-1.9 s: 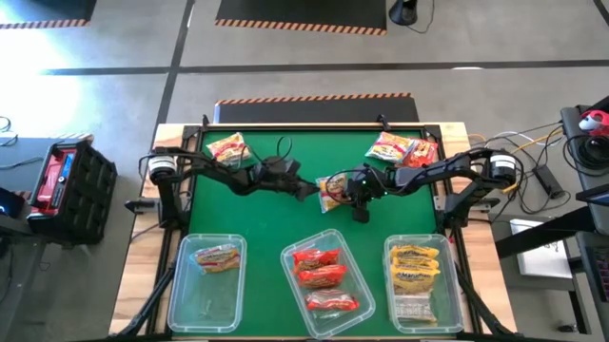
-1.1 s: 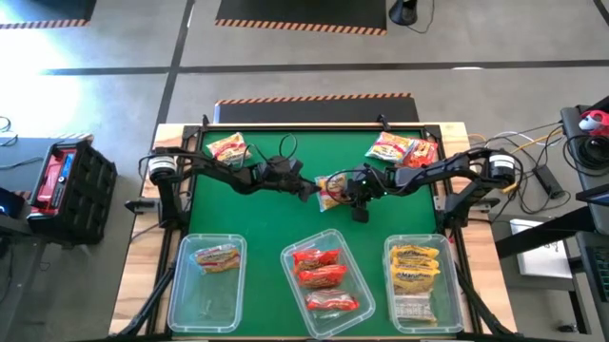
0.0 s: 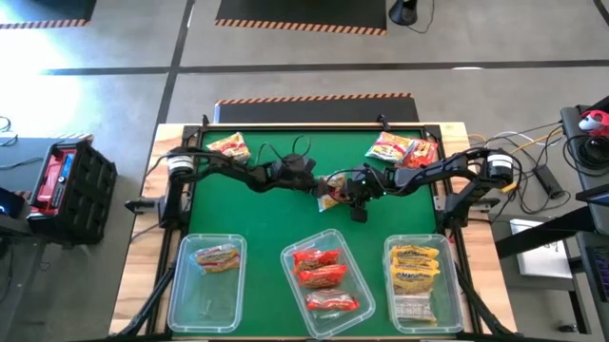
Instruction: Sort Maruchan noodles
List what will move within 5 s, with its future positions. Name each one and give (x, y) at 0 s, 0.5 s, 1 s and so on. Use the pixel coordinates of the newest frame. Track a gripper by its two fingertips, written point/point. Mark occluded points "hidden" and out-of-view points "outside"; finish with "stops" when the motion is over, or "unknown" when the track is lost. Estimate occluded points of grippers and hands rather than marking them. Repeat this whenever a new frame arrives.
orange and cream Maruchan noodle packet: (333, 192) (333, 191) (337, 189) (331, 185) (312, 179) (285, 179) (251, 197) (226, 223) (225, 238) (220, 246) (219, 251)
robot's left gripper: (328, 186)/(336, 190) (327, 191)/(335, 195) (327, 189)/(332, 192) (330, 187)/(332, 188) (315, 177)/(318, 179) (271, 174)/(273, 176) (246, 202)/(246, 206) (215, 219)/(214, 224) (211, 235)/(210, 240) (207, 245)/(207, 251) (208, 245)/(209, 250)
robot's right gripper: (344, 203)/(344, 198) (345, 204)/(345, 199) (350, 201)/(351, 196) (362, 203)/(362, 198) (369, 207)/(370, 202) stops

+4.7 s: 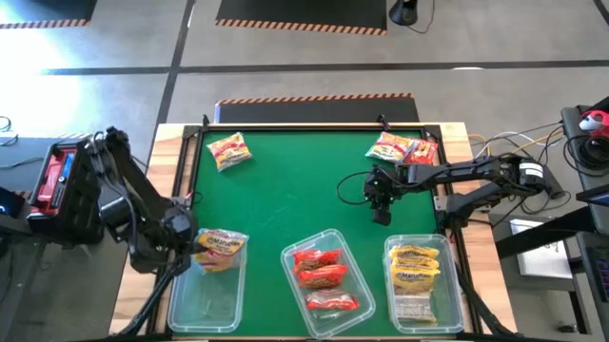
orange and cream Maruchan noodle packet: (219, 249) (218, 252) (217, 256) (214, 261) (216, 268) stops
robot's left gripper: (206, 243)/(207, 249) (208, 249)/(210, 254) (211, 255)/(213, 260) (206, 260)/(209, 267) (205, 262)/(208, 273) (210, 250)/(214, 261) (229, 210)/(236, 219) (245, 164)/(254, 169) (241, 160)/(252, 160) (223, 149)/(235, 149) (224, 154)/(235, 154)

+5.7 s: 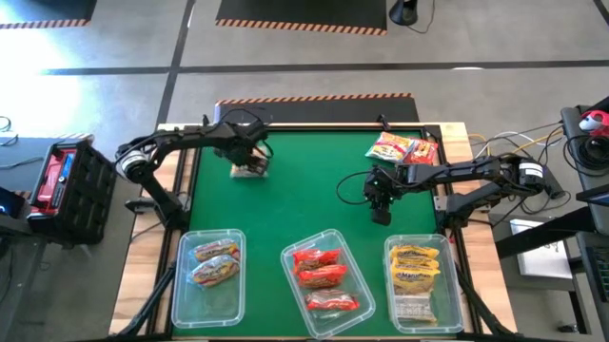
orange and cream Maruchan noodle packet: (249, 161) (272, 186) (272, 187) (277, 185) (285, 185) (285, 185) (287, 185) (290, 183) (293, 182) (297, 182) (299, 182)
robot's left gripper: (243, 166)/(252, 171) (262, 172)/(266, 181) (263, 179)/(273, 179) (273, 181)/(282, 184) (287, 177)/(289, 186) (270, 180)/(281, 186) (269, 184)/(286, 188) (275, 187)/(290, 188) (279, 189)/(292, 190) (283, 189)/(292, 189) (287, 188)/(293, 189)

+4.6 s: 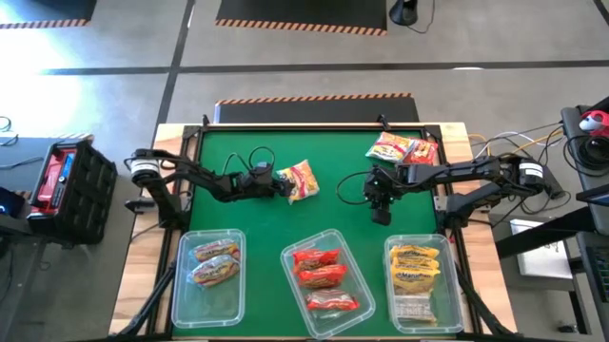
orange and cream Maruchan noodle packet: (298, 181) (300, 182) (304, 185) (311, 188) stops
robot's left gripper: (284, 189)/(293, 189) (288, 188)/(294, 189) (293, 187)/(295, 187) (300, 185)/(301, 186) (298, 189)/(299, 189) (294, 192)/(299, 192) (286, 195)/(293, 194) (293, 190)/(299, 189) (293, 190)/(299, 189) (292, 189)/(299, 188) (296, 186)/(303, 185)
robot's right gripper: (369, 207)/(370, 202) (369, 207)/(370, 202) (369, 207)/(370, 202) (369, 207)/(370, 202) (369, 207)/(370, 202) (369, 207)/(370, 202) (369, 207)/(370, 202) (349, 187)/(349, 181) (346, 184)/(345, 178) (337, 183)/(339, 178) (330, 181)/(333, 178)

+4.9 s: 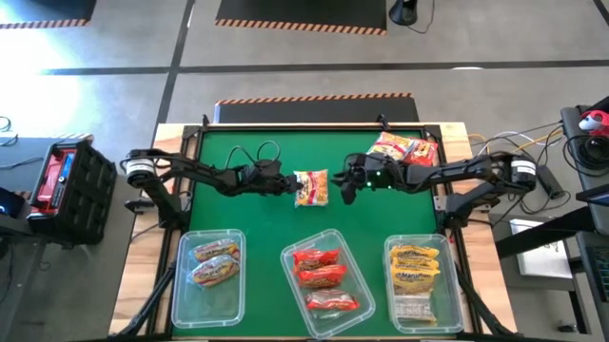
robot's left gripper: (296, 187)/(303, 186) (295, 186)/(302, 185) (294, 187)/(301, 186) (298, 186)/(305, 187) (298, 186)/(305, 187) (302, 188)/(309, 188) (301, 190)/(308, 191) (300, 192)/(307, 194) (305, 192)/(312, 193) stops
robot's right gripper: (331, 179)/(333, 175) (325, 186)/(328, 182) (321, 189)/(323, 187) (326, 193)/(328, 191) stops

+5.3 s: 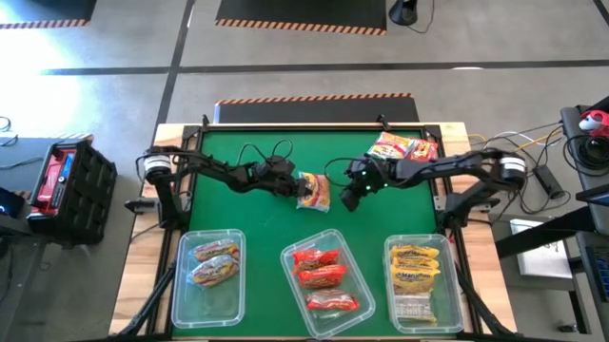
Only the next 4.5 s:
orange and cream Maruchan noodle packet: (313, 191) (305, 188) (297, 184) (253, 231) (222, 261) (213, 271) (213, 273) (214, 280) (215, 285) (215, 286)
robot's left gripper: (308, 193)/(312, 193) (319, 181)/(321, 181) (293, 182)/(296, 185) (252, 213)/(254, 218) (204, 261)/(205, 268) (198, 265)/(199, 272) (200, 275)/(201, 282) (203, 273)/(206, 281) (202, 264)/(207, 277) (238, 217)/(246, 228)
robot's right gripper: (339, 194)/(342, 191) (352, 196)/(355, 193) (365, 203)/(368, 199) (359, 197)/(362, 192) (353, 192)/(356, 188) (353, 192)/(357, 188) (354, 192)/(357, 188) (354, 192)/(357, 188) (354, 189)/(358, 185) (365, 167)/(368, 163)

